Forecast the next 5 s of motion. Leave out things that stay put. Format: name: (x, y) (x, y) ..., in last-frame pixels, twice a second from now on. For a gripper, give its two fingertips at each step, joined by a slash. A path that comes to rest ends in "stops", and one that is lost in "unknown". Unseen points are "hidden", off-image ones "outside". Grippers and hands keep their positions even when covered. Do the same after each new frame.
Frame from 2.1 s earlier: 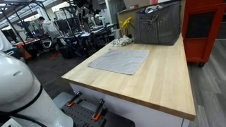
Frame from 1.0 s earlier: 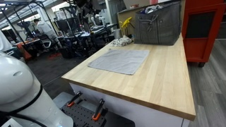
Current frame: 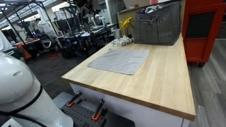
gripper: (98, 25)/(88, 31) (98, 25)/(88, 31) (98, 25)/(88, 31) (98, 25)/(88, 31) (98, 25)/(88, 31) (98, 25)/(88, 31) (99, 26)/(88, 32) (99, 28)/(90, 33) (102, 30)/(93, 33) (105, 30)/(96, 33) (106, 36)/(98, 38)

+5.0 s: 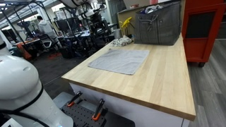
gripper: (106, 36)/(98, 38) (106, 36)/(98, 38) (107, 41)/(99, 42) (102, 43)/(95, 44) (101, 47)/(94, 48) (104, 50)/(97, 50) (104, 50)/(97, 51) (105, 49)/(99, 49) (107, 49)/(102, 49) (110, 49)/(104, 50) (111, 50)/(105, 51)

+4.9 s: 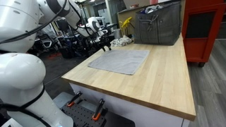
gripper: (110, 50)/(105, 51) (111, 49)/(106, 51) (111, 49)/(106, 51) (113, 50)/(109, 52) (114, 50)/(109, 53) (114, 47)/(110, 49) (113, 47)/(109, 50) (110, 45)/(105, 46) (111, 48)/(106, 48) (111, 49)/(108, 49) (110, 49)/(110, 49)

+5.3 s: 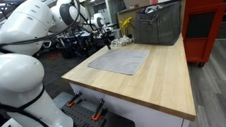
grey towel: (120, 61) (120, 61) (120, 61) (121, 61) (121, 61) (121, 61) (122, 61) (123, 61) (124, 61) stops
gripper: (110, 49)/(110, 49) (111, 46)/(111, 46) (113, 47)/(113, 47) (117, 48)/(117, 48) (121, 48)/(121, 48) (122, 49)/(121, 49) (122, 49)/(122, 49) (129, 48)/(129, 48) (135, 46)/(134, 46) (140, 47)/(140, 48) (142, 47)/(142, 47)

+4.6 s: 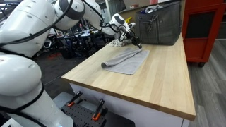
gripper: (141, 48)/(141, 48) (142, 47)/(141, 47) (138, 48)/(138, 48) (135, 48)/(135, 48) (133, 48)/(133, 48) (136, 47)/(134, 47) (136, 47)/(132, 48) (134, 50)/(128, 50) (134, 52)/(128, 52) stops

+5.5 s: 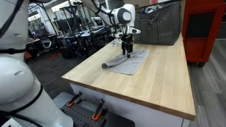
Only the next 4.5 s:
gripper: (129, 57)/(124, 55) (127, 61)/(123, 57) (124, 66)/(120, 61) (121, 65)/(117, 60) (117, 63)/(115, 62) (116, 63)/(115, 62) (117, 63)/(117, 62) (122, 66)/(118, 63) (118, 66)/(117, 65) (117, 66)/(117, 66)

